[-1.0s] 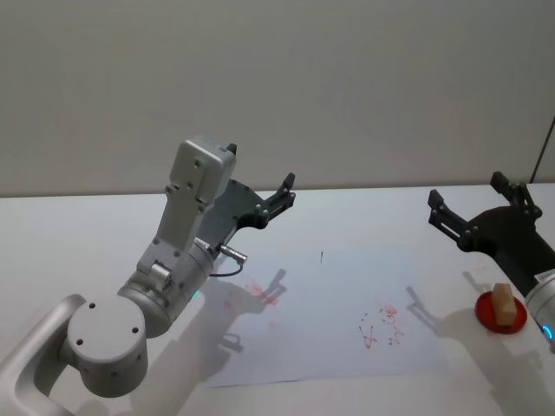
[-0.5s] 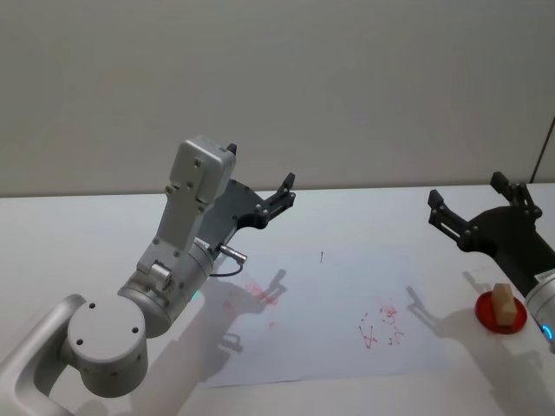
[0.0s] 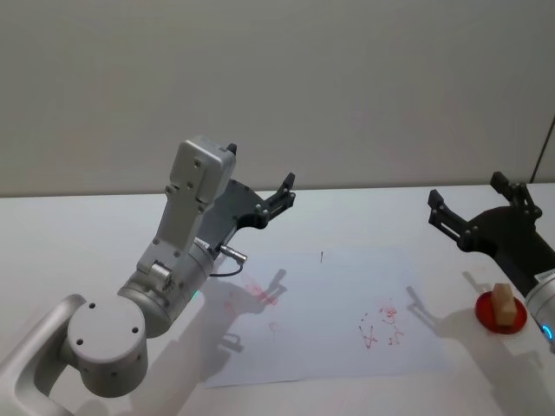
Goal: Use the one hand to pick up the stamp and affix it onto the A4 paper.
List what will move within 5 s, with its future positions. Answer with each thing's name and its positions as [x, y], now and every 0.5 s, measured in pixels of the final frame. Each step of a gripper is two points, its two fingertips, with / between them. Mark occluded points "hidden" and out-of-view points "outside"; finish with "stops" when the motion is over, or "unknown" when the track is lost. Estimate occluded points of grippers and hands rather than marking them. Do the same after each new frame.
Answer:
wooden block stamp: [503, 305] [503, 305] [503, 305] [503, 305] [503, 305] [503, 305] [503, 305] [497, 299] [481, 285] [466, 270] [438, 266]
robot's right gripper: [433, 199]/[491, 181] [436, 203]/[495, 185] [469, 237]/[533, 225] [507, 272]/outside [498, 277]/outside [479, 290]/[538, 284] [473, 303]/[528, 297] [482, 305]/[513, 302] [490, 306]/[503, 304] [468, 281]/[481, 278] [415, 258]/[426, 252]

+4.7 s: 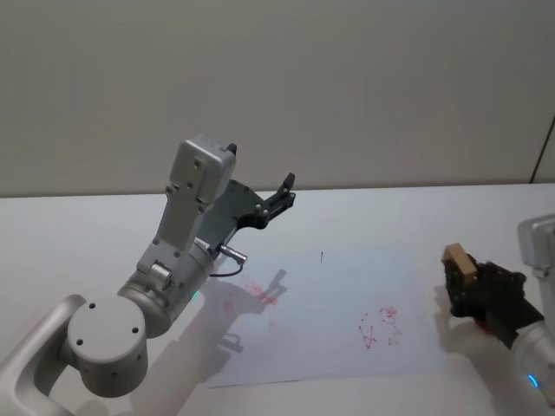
wooden block stamp: [460, 264] [423, 267] [387, 271] [378, 281] [377, 287] [376, 290] [387, 245] [431, 232] [483, 263] [511, 283] [509, 293]
robot's right gripper: [450, 268]/[463, 264] [398, 260]/[409, 254] [373, 274]/[383, 268] [371, 285]/[380, 280] [370, 298]/[380, 293] [368, 297]/[378, 292] [373, 242]/[384, 236] [421, 229]/[433, 225] [476, 274]/[488, 270] [506, 288]/[519, 284] [499, 296]/[511, 293]

